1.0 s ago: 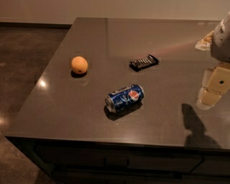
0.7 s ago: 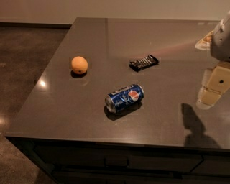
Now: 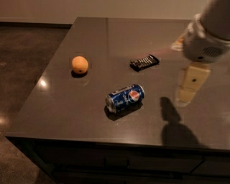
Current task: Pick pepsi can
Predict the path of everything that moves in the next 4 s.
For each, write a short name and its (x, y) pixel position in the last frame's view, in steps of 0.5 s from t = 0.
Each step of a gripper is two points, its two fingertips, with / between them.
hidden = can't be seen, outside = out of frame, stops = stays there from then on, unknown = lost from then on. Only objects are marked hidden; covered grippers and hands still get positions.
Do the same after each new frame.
blue Pepsi can: (125, 98) (125, 98) (125, 98) (125, 98) (125, 98) (124, 100) (124, 97) (127, 84) (126, 71)
robot gripper: (181, 105)/(172, 48) (158, 105)/(146, 54) (148, 109)/(133, 62) (142, 113)/(125, 70) (140, 116)/(121, 78) (133, 110)/(121, 87) (132, 105)/(121, 86) (135, 94)/(124, 73) (134, 80)/(124, 60)

